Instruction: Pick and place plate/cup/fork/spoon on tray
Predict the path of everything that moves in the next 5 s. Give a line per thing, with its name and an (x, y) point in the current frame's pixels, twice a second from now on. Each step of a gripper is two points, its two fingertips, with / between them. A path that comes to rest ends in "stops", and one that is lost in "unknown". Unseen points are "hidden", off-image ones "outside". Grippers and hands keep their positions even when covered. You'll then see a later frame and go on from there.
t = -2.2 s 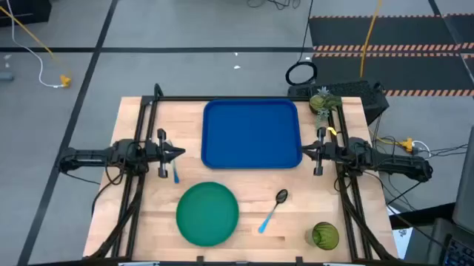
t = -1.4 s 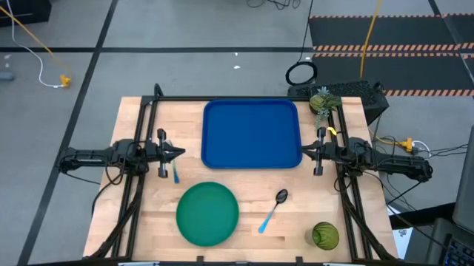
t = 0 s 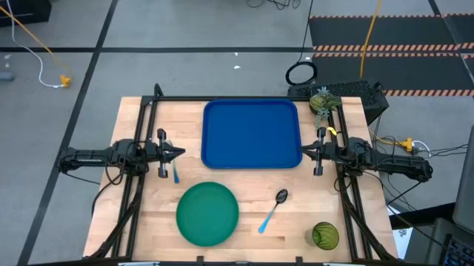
robot's left gripper: (186, 151)/(186, 152) (186, 151)/(186, 152) (171, 143)/(171, 144) (132, 126)/(131, 127) (132, 111)/(132, 112) (180, 133)/(180, 135) (208, 160)/(208, 161) (213, 177)/(213, 178) (212, 180)/(212, 181) (212, 178)/(212, 179) (213, 174)/(213, 175)
robot's right gripper: (297, 148)/(297, 148) (297, 148)/(297, 148) (297, 148)/(297, 148) (297, 148)/(297, 148) (298, 146)/(298, 146) (303, 143)/(303, 143) (316, 150)/(316, 150) (304, 165)/(304, 165) (313, 202)/(313, 202) (336, 225)/(336, 223) (331, 224)/(331, 212)

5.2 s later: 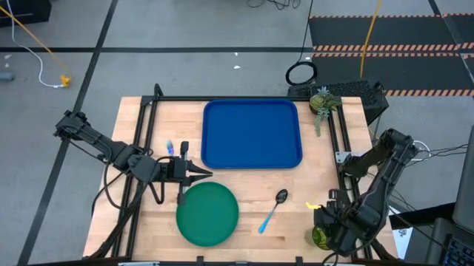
green translucent cup: (322, 236) (321, 233) (318, 228) (305, 201) (282, 160) (288, 113) (281, 100) (284, 102) stops
robot's left gripper: (213, 174)/(213, 175) (213, 174)/(213, 175) (213, 174)/(213, 175) (215, 164)/(215, 166) (219, 146)/(219, 147) stops
robot's right gripper: (328, 226)/(328, 215) (324, 223)/(324, 214) (318, 214)/(318, 214) (305, 188)/(305, 188) (288, 144)/(288, 144) (292, 104)/(292, 104) (281, 92)/(281, 92) (288, 92)/(288, 92) (291, 91)/(291, 91) (292, 89)/(293, 89) (294, 97)/(294, 96)

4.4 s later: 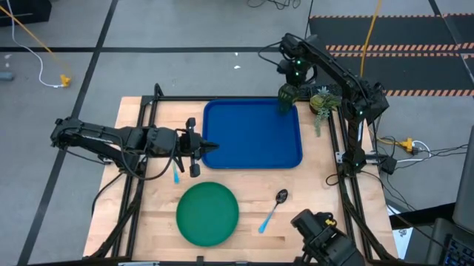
robot's left gripper: (219, 146)/(219, 147) (219, 146)/(219, 147) (220, 145)/(220, 146) (220, 145)/(220, 146) (220, 145)/(220, 146) (219, 159)/(219, 160) (215, 179)/(215, 180) (202, 180)/(203, 181) (189, 186)/(190, 187) (186, 185)/(190, 189) (187, 187)/(191, 190)
robot's right gripper: (292, 89)/(293, 89) (293, 96)/(294, 95) (293, 92)/(293, 91) (292, 92)/(294, 90) (293, 88)/(297, 84) (291, 102)/(295, 96) (278, 146)/(280, 139) (272, 159)/(272, 151) (272, 164)/(272, 156) stops

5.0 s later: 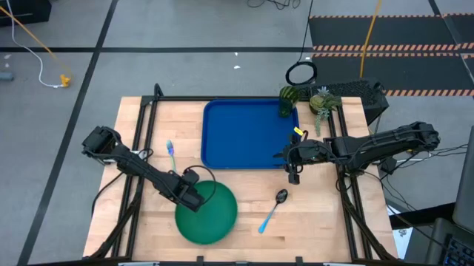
green round plate: (206, 212) (206, 213) (218, 211) (225, 206) (234, 188) (248, 154) (257, 136) (260, 134) stops
robot's left gripper: (187, 187)/(191, 190) (190, 187)/(192, 190) (202, 184)/(202, 185) (211, 180)/(211, 180) (222, 161)/(222, 161) (233, 123)/(233, 123) (242, 113)/(242, 113) (241, 115)/(242, 116) (242, 113)/(243, 114) (242, 113)/(243, 114) (238, 111)/(239, 113)
robot's right gripper: (272, 165)/(272, 157) (272, 165)/(272, 157) (272, 165)/(272, 157) (272, 165)/(272, 158) (276, 166)/(276, 159) (287, 155)/(289, 148) (294, 136)/(296, 130) (295, 131)/(298, 125) stops

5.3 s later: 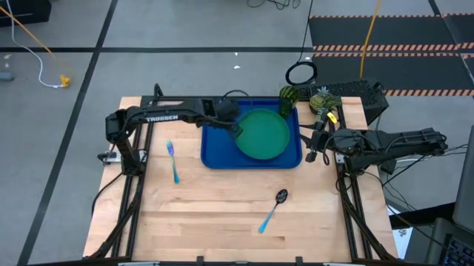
fork with blue handle: (173, 161) (173, 161) (173, 161) (173, 161) (173, 161) (173, 161) (173, 160) (190, 150) (204, 142) (218, 134) (228, 131)
robot's left gripper: (229, 119)/(230, 121) (207, 138)/(210, 139) (186, 152)/(188, 153) (171, 160)/(173, 160) (170, 159)/(173, 159) (171, 156)/(173, 156) (173, 156)/(174, 156) (187, 149)/(188, 149) (208, 129)/(209, 129) (223, 122)/(224, 122) (229, 126)/(229, 126)
robot's right gripper: (295, 132)/(298, 125) (295, 131)/(297, 125) (288, 141)/(289, 134) (282, 151)/(283, 144) stops

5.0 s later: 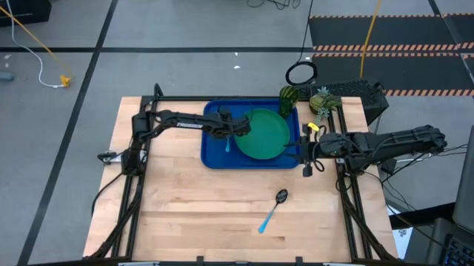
robot's left gripper: (229, 126)/(229, 126) (229, 127)/(229, 127) (229, 126)/(229, 126) (229, 127)/(230, 127) (228, 127)/(230, 127) (227, 125)/(232, 125) (225, 116)/(229, 118) (228, 122)/(232, 125) (233, 139)/(237, 142) (242, 150)/(245, 155) (243, 151)/(246, 155)
robot's right gripper: (284, 153)/(284, 146) (284, 153)/(284, 146) (284, 154)/(284, 147) (284, 153)/(285, 147) (284, 156)/(284, 149) (285, 156)/(284, 149) (285, 164)/(284, 158) (281, 204)/(278, 198) (275, 215)/(270, 208) (274, 211)/(269, 205) (272, 209)/(271, 208)

